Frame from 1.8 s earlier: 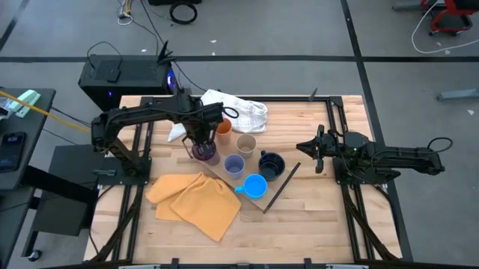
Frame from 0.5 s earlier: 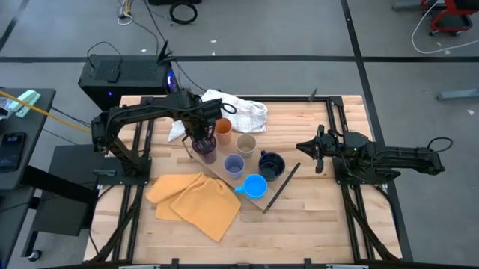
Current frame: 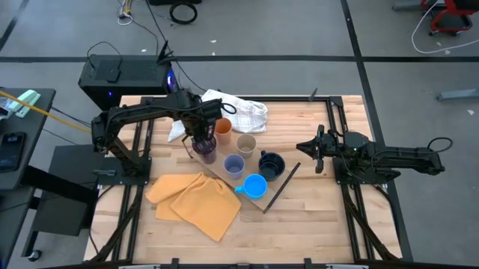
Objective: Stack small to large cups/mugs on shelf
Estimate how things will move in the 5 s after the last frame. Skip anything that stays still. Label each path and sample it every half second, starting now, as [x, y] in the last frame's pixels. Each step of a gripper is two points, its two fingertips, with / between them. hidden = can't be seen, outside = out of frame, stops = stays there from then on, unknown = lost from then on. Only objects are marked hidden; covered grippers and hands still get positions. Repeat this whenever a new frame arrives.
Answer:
robot's left gripper: [198, 135]/[201, 140] [201, 127]/[205, 134] [245, 117]/[247, 126] [275, 146]/[275, 154] [258, 145]/[258, 151] [212, 140]/[211, 145] [189, 140]/[189, 145] [181, 142]/[181, 146] [177, 144]/[176, 148] [178, 147]/[177, 150] [185, 155]/[185, 158]

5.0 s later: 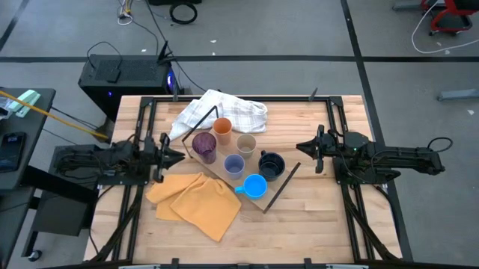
robot's right gripper: [296, 147]/[296, 145] [296, 147]/[296, 145] [296, 147]/[296, 145] [296, 147]/[296, 145] [296, 147]/[296, 145] [296, 147]/[296, 145] [296, 147]/[296, 145] [296, 147]/[296, 145] [298, 149]/[298, 147] [303, 155]/[302, 153] [299, 156]/[298, 154]

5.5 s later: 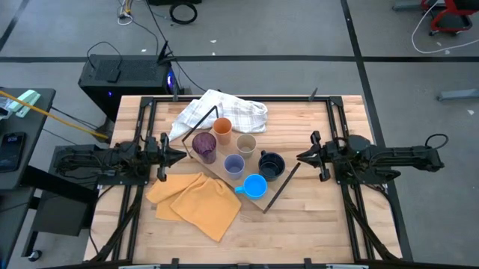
robot's right gripper: [297, 158]/[296, 156] [296, 158]/[296, 156] [295, 157]/[295, 155] [295, 157]/[295, 155] [297, 154]/[297, 152] [301, 151]/[301, 149] [306, 149]/[305, 146] [307, 147]/[307, 144] [303, 151]/[303, 149] stops

